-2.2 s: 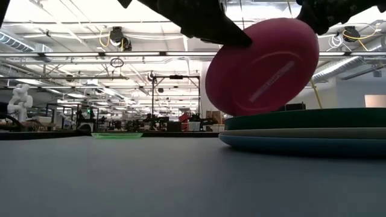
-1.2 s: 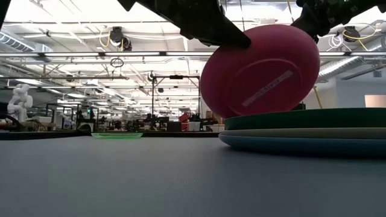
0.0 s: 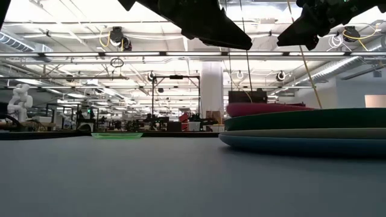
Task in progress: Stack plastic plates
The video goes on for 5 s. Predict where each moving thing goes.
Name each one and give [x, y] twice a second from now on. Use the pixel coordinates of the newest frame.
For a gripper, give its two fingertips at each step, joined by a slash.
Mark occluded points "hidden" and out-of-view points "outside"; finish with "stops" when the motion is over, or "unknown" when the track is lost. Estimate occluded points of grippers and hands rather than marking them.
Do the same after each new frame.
opaque pink plate: [274, 112] [300, 113] [310, 113] stops
robot's left gripper: [250, 44]/[249, 40] [247, 51]/[248, 46] [247, 51]/[248, 46] [249, 49]/[250, 44] [249, 50]/[249, 46] [249, 51]/[250, 46] [249, 50]/[250, 46] [248, 53]/[249, 49] stops
robot's right gripper: [279, 39]/[279, 44] [281, 43]/[281, 49] [282, 76]/[286, 78] [290, 114]/[297, 115] [290, 130]/[297, 130] [284, 138]/[291, 138] [274, 134]/[280, 135] [267, 127]/[273, 129] [264, 137]/[270, 138] [263, 138]/[264, 138] [269, 111]/[269, 111]

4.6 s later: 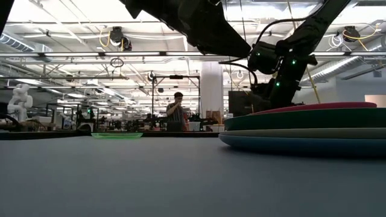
beige plate: hidden [284, 105] [283, 97] [292, 95] [299, 93] hidden hidden hidden hidden hidden hidden
robot's left gripper: [247, 54]/[249, 49] [247, 55]/[248, 50] [230, 54]/[230, 49] [202, 58]/[201, 52] [206, 56]/[205, 51] [191, 68]/[189, 64] [162, 66]/[157, 66] [153, 55]/[148, 56] [142, 64]/[140, 65] [141, 67]/[138, 68] [137, 71]/[135, 71]
robot's right gripper: [264, 136]/[264, 136] [272, 102]/[272, 102] [279, 81]/[279, 81] [292, 54]/[292, 55] [311, 66]/[309, 70] [289, 69]/[286, 77] [261, 78]/[265, 83] [245, 78]/[250, 82] [264, 110]/[268, 109] [283, 134]/[287, 132] [282, 140]/[286, 138]

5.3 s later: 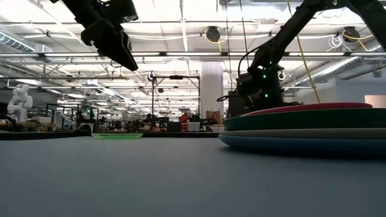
robot's left gripper: [138, 70]/[136, 70] [138, 70]/[136, 70] [142, 66]/[140, 67] [143, 66]/[141, 66] [144, 65]/[142, 66] [144, 65]/[143, 64] [139, 68]/[140, 66] [132, 79]/[134, 77] [122, 115]/[126, 116] [118, 129]/[122, 131] [119, 140]/[123, 142]
robot's right gripper: [282, 140]/[286, 138] [281, 140]/[284, 139] [273, 129]/[273, 129] [257, 77]/[257, 77] [286, 50]/[286, 50] [304, 76]/[303, 79] [277, 76]/[273, 77] [269, 71]/[268, 69] [264, 33]/[264, 34] [264, 35]/[265, 36] [265, 36]/[265, 37]

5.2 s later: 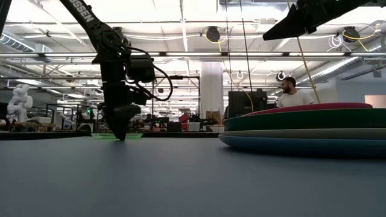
translucent green plate: [117, 136] [117, 136] [116, 135] [122, 127] [149, 111] [184, 87] [232, 54] [254, 59] [266, 60] [270, 76] [269, 103]
robot's left gripper: [120, 139]/[124, 142] [125, 131]/[129, 134] [123, 138]/[126, 142] [126, 139]/[127, 140] [142, 116]/[142, 116] [183, 70]/[183, 71] [220, 37]/[220, 36] [240, 38]/[240, 38] [254, 42]/[254, 42] [260, 54]/[260, 54] [262, 56]/[263, 53]

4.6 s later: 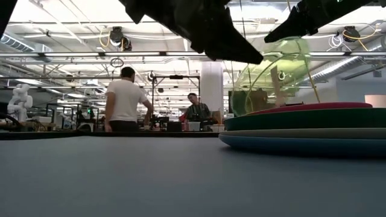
translucent green plate: [271, 79] [269, 108] hidden hidden hidden hidden hidden hidden hidden hidden hidden
robot's left gripper: [261, 56]/[261, 56] [262, 56]/[263, 53] [261, 58]/[262, 54] [186, 86]/[184, 83] [70, 101]/[62, 99] [19, 105]/[7, 106] outside outside outside outside outside
robot's right gripper: [266, 39]/[266, 41] [266, 39]/[267, 41] [266, 39]/[267, 41] [266, 40]/[266, 40] [266, 39]/[266, 40] [264, 33]/[264, 33] [262, 29]/[262, 29] stops

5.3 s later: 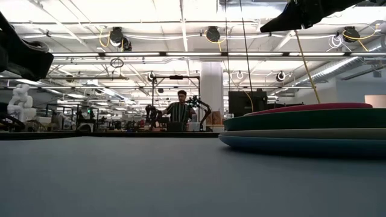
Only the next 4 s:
translucent pink plate: hidden [5, 144] [31, 122] [132, 75] [190, 67] [233, 70] [269, 72] [275, 81] [275, 115]
robot's left gripper: outside outside outside [130, 49]/[130, 49] [214, 27]/[214, 27] [250, 47]/[250, 47] [274, 55]/[274, 55] [277, 59]/[278, 59] [274, 61]/[279, 60]
robot's right gripper: [262, 29]/[262, 29] [262, 29]/[262, 29] [262, 29]/[262, 29] [262, 28]/[262, 29] [261, 25]/[261, 26] outside/[265, 1] outside outside outside/[268, 1]

